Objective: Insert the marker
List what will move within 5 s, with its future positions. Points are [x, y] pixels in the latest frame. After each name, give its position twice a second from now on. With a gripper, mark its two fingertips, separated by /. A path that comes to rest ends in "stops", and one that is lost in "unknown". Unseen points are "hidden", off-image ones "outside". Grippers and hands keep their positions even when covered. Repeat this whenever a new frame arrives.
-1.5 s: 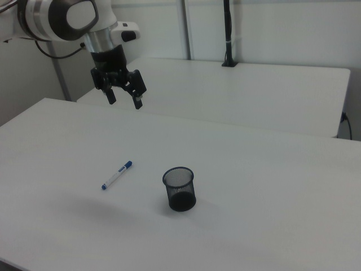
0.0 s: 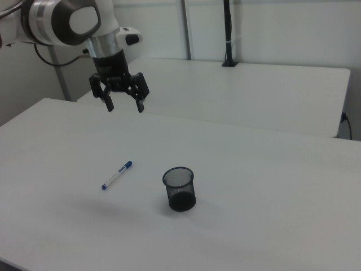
blue and white marker: [117, 176] [117, 176] [117, 176] [117, 176] [117, 176] [121, 170] [136, 148] [152, 130] [169, 141] [178, 148] [180, 152]
gripper: [142, 111]/[114, 110] [141, 125]/[115, 124] [132, 147]/[112, 142] [139, 161]/[122, 156] [135, 169]/[121, 164] [133, 167]/[128, 165] [143, 145]/[140, 143] [169, 115]/[165, 114] [189, 126]/[184, 125] [190, 124]/[185, 123] [190, 134]/[185, 133]

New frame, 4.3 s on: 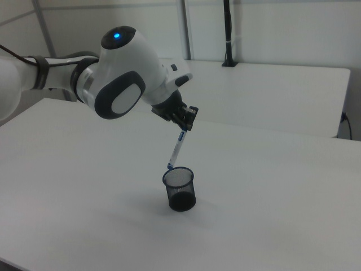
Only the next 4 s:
blue and white marker: [178, 146] [179, 150] [180, 156] [182, 162] [182, 169] [180, 177] [179, 183] stops
gripper: [191, 127]/[185, 127] [190, 127]/[185, 127] [191, 138]/[186, 138] [190, 144]/[186, 144] [192, 148]/[186, 147] [199, 142]/[179, 140] [191, 118]/[164, 112] [169, 108]/[141, 97] [143, 108]/[119, 104]

